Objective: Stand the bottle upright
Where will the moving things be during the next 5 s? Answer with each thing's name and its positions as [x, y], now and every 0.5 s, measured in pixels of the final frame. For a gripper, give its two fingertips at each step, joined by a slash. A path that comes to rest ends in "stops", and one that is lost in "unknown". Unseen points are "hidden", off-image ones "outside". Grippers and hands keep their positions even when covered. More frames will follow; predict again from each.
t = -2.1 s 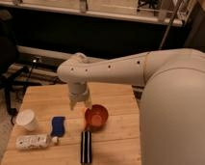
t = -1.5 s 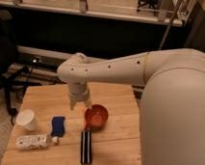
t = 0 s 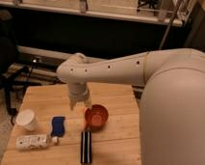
robot's right gripper: [71, 109]/[91, 106] [64, 116]/[82, 106] [48, 133]/[62, 115] [50, 139]/[62, 118] [50, 145]/[60, 125] [52, 149]/[59, 127] [52, 146]/[59, 126] [54, 148]/[59, 128] [53, 149]/[58, 129] [52, 149]/[57, 129] [53, 150]/[57, 130]

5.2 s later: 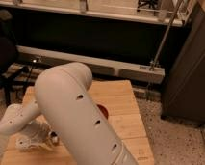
clear plastic bottle with white label: [36, 142] [36, 142] [36, 142] [36, 142] [36, 141] [35, 140] [35, 139] [37, 138] [40, 137] [44, 135] [45, 135]
robot's right gripper: [53, 150]/[57, 130] [52, 150]/[57, 131] [52, 149]/[57, 131] [53, 148]/[57, 133] [53, 147]/[56, 135] [53, 146]/[56, 134] [52, 145]/[55, 133] [53, 144]/[56, 132] [57, 141]/[59, 129] [60, 138]/[61, 125] [59, 136]/[60, 123]

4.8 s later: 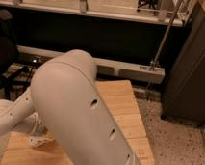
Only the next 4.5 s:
clear plastic bottle with white label: [45, 135] [44, 135] [43, 134] [42, 132] [43, 131] [44, 131] [45, 133] [43, 136] [41, 137] [40, 137]
robot's right gripper: [60, 137]/[61, 124] [58, 135]/[58, 122] [55, 133]/[55, 121] [54, 132]/[53, 119] [51, 130]/[52, 117] [49, 131]/[50, 117] [48, 132]/[49, 119] [42, 135]/[42, 122] [40, 137]/[40, 124] [38, 144]/[38, 119]

